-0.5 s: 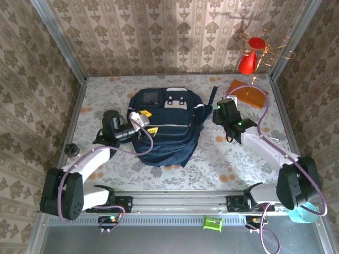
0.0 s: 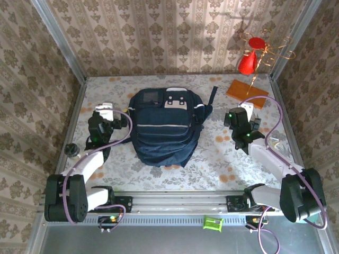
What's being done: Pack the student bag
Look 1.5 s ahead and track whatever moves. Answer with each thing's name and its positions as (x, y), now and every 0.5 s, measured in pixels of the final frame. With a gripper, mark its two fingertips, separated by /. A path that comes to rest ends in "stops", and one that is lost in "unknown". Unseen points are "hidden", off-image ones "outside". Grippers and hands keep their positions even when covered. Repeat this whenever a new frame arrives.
left gripper: (99, 108)/(125, 110) (99, 119)/(124, 118) (99, 120)/(124, 120) (100, 121)/(124, 121)
right gripper: (228, 114)/(257, 120) (228, 121)/(256, 123) (228, 119)/(256, 121) (228, 117)/(255, 120)

